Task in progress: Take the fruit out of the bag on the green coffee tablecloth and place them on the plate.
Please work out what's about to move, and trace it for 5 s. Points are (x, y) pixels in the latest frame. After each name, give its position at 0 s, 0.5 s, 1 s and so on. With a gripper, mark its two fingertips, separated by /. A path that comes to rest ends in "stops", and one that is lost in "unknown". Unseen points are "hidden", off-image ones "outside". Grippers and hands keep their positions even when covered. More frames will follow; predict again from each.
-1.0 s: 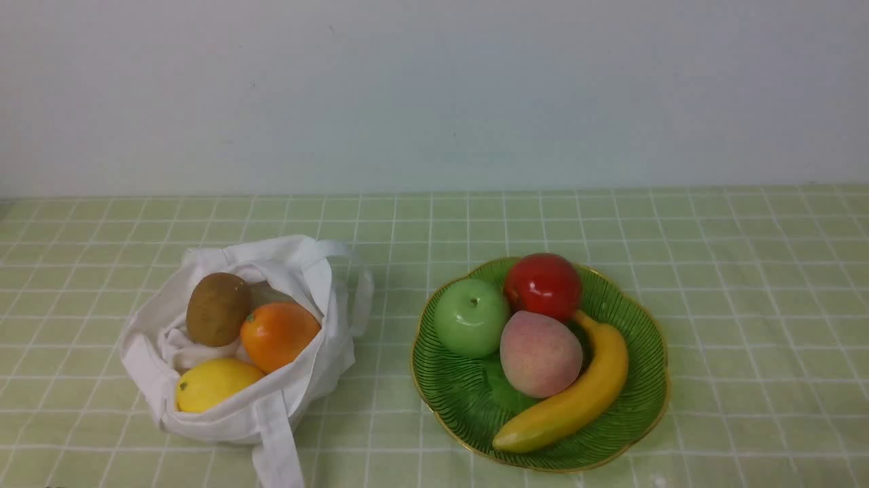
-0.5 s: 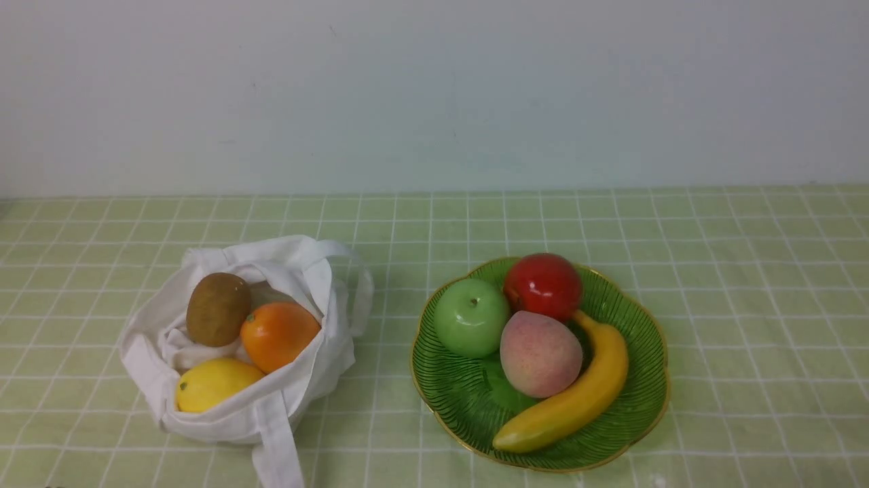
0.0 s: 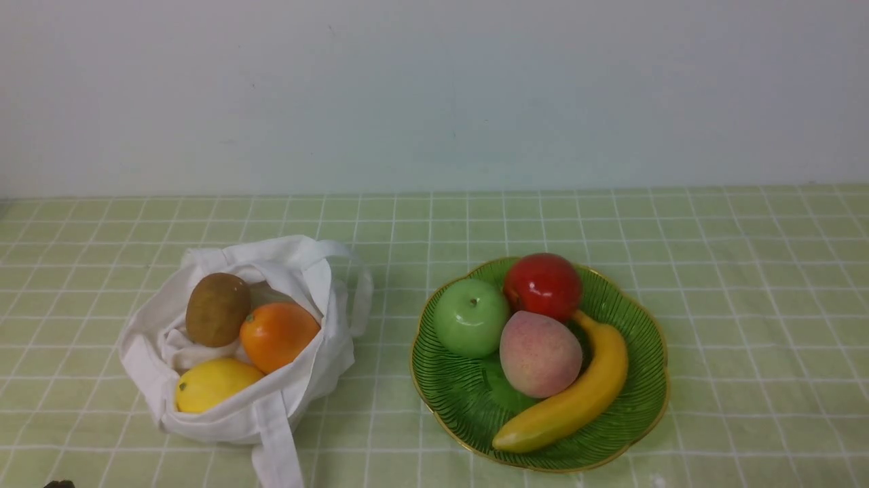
brown kiwi: (219, 309) (219, 309) (219, 309) (219, 309) (219, 309) (216, 312) (337, 300) (441, 306) (482, 381) (491, 398) (492, 399)
robot's left gripper: outside (23, 431)/(23, 431) (72, 348)/(72, 348) (173, 327)/(173, 327) (181, 290)/(219, 303) (192, 290)/(254, 304) (193, 236)/(239, 246) (460, 298)/(503, 310) (479, 342)/(532, 363) (456, 265)/(484, 284) (185, 125)/(185, 125)

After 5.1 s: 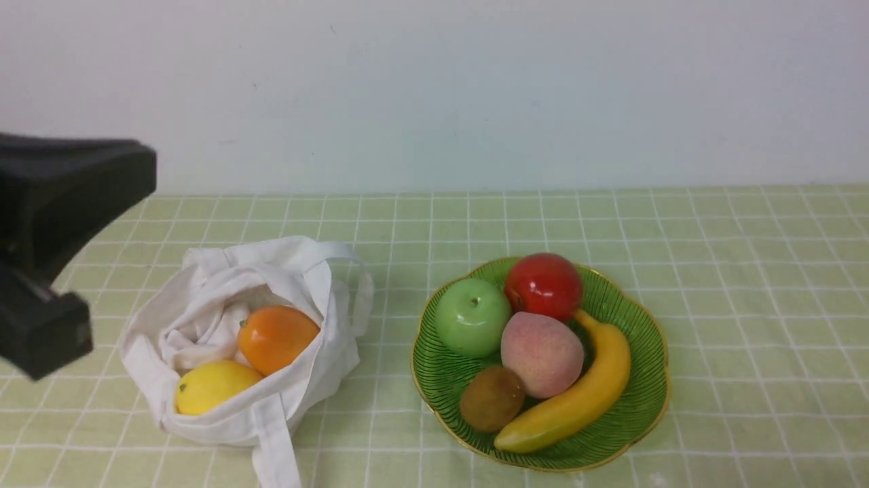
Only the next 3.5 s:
robot's left gripper: (150, 155)/(150, 155) (140, 276)/(140, 276) (115, 282)/(115, 282) (44, 451)/(44, 451) outside stops

